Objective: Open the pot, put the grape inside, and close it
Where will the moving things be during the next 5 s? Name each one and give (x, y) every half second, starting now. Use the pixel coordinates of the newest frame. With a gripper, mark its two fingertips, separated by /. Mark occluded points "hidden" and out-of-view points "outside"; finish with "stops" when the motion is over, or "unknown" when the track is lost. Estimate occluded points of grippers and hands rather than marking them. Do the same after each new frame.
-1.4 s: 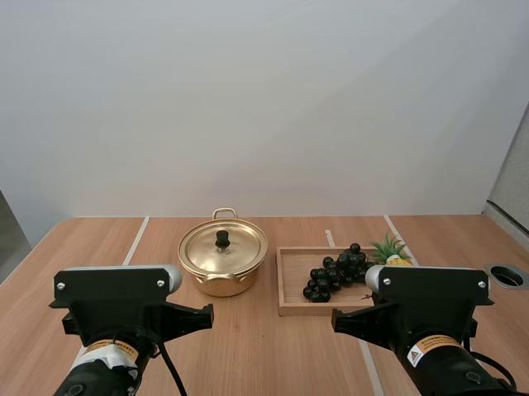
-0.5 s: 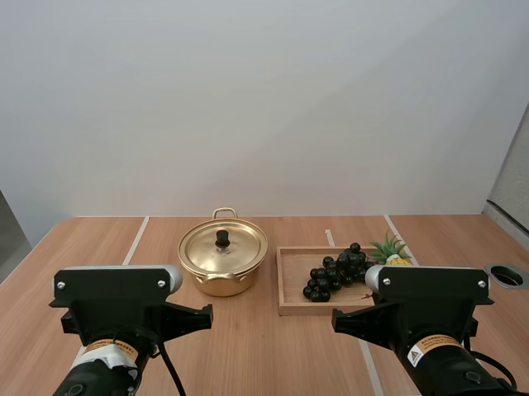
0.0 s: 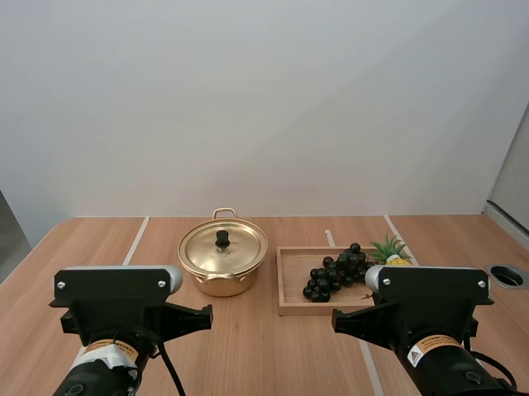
robot's left gripper: (161, 283)/(161, 283) (151, 236)/(151, 236) (98, 118)/(98, 118) (56, 52)/(56, 52) outside outside outside outside (107, 12)/(169, 33) (163, 139)/(199, 163) (192, 172)/(220, 194)
robot's right gripper: (381, 294)/(381, 294) (384, 253)/(384, 253) (384, 186)/(384, 186) (474, 59)/(474, 59) outside outside (395, 20)/(395, 20) (385, 19)/(406, 23) (368, 21)/(425, 31) (362, 63)/(418, 51) (357, 85)/(410, 67)

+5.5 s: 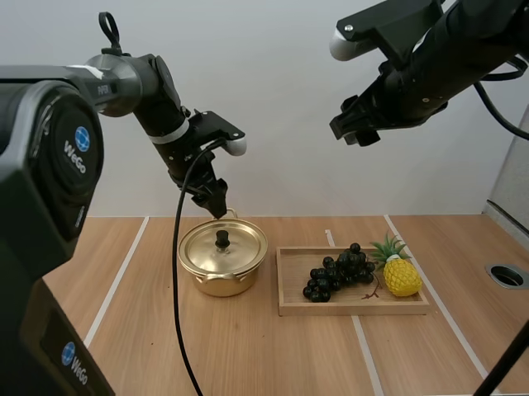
gold pot lid with black knob: (223, 247) (223, 247) (223, 247) (223, 235) (222, 175) (173, 33) hidden hidden hidden hidden hidden
robot's left gripper: (204, 194)/(223, 215) (221, 210)/(232, 234) (220, 228)/(231, 250) (223, 235)/(227, 243) (222, 181)/(227, 190) outside outside outside outside outside outside
robot's right gripper: (348, 138)/(393, 117) (347, 154)/(391, 133) (347, 154)/(391, 133) (346, 154)/(390, 133) (343, 154)/(387, 134) (347, 161)/(383, 132) (368, 177)/(383, 133) (378, 248)/(372, 211) (376, 278)/(364, 248) (361, 276)/(350, 250) (353, 290)/(342, 265)

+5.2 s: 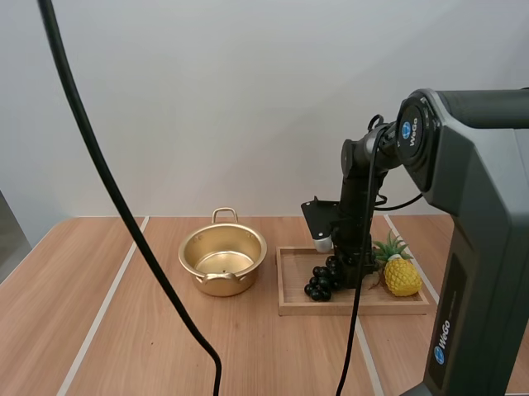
bunch of black grapes: (342, 271) (344, 280) (338, 231) (327, 184) (256, 148) (205, 185) (209, 219) (223, 230) (221, 243) (223, 254) (224, 259)
robot's right gripper: (352, 290)/(342, 265) (351, 280)/(348, 272) (343, 228)/(342, 221) (333, 179)/(333, 172) (268, 138)/(268, 131) (213, 174)/(214, 168) (212, 209)/(213, 204) (225, 221)/(226, 216) (220, 237)/(221, 232) (217, 248)/(218, 244) (219, 258)/(220, 253)

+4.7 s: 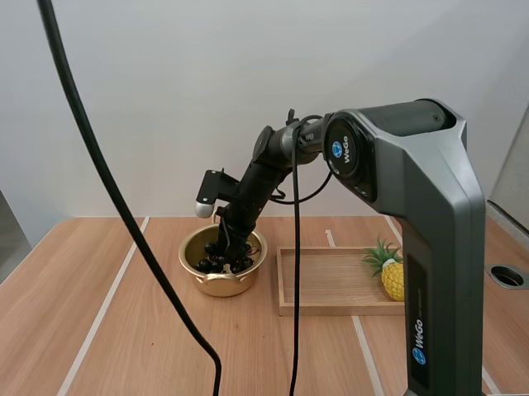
robot's right gripper: (218, 256)/(219, 252) (219, 258)/(220, 254) (218, 271)/(223, 249) (214, 260)/(220, 235) (212, 217)/(220, 190) (246, 165)/(262, 134) (296, 190)/(313, 147) (319, 256)/(338, 203) (351, 251)/(351, 251) (357, 249)/(357, 249) (356, 249)/(356, 249)

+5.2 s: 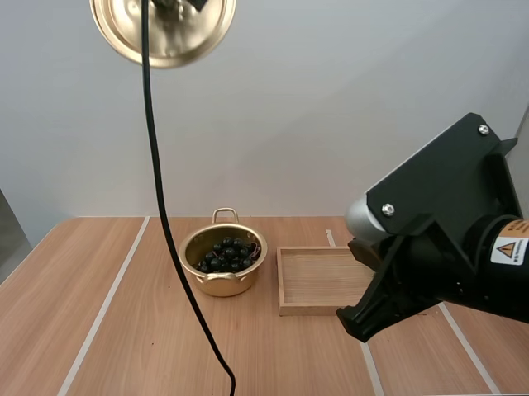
gold pot lid with black knob: (163, 7) (204, 130) (222, 196) (223, 221) (224, 242) (223, 245) stops
robot's left gripper: outside (200, 114)/(210, 125) (220, 182)/(227, 191) (225, 221)/(231, 228) (224, 230)/(229, 237) (223, 232)/(229, 239) (221, 238)/(227, 245) (214, 233)/(233, 252) (200, 168)/(226, 191) (151, 69)/(199, 103) (104, 18)/(117, 25)
robot's right gripper: (356, 249)/(356, 249) (356, 249)/(356, 249) (359, 249)/(359, 249) (368, 248)/(368, 248) (367, 248)/(367, 248) (367, 248)/(367, 248) (364, 249)/(364, 249) (364, 249)/(364, 249) (364, 249)/(364, 249) (368, 238)/(368, 238) (399, 186)/(399, 186)

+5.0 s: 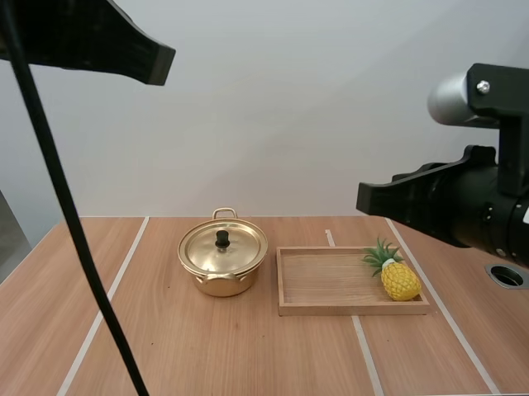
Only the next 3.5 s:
robot's left gripper: (104, 18)/(117, 25) (49, 21)/(49, 21) (105, 115)/(105, 115) (114, 152)/(114, 152) (134, 194)/(134, 194) (152, 245)/(152, 245) (161, 281)/(161, 281) (161, 282)/(161, 282)
robot's right gripper: (399, 186)/(399, 186) (462, 150)/(462, 150) (458, 137)/(458, 137) (420, 171)/(420, 171) (411, 215)/(411, 215) (388, 273)/(388, 273) (383, 297)/(383, 297) (383, 298)/(383, 298)

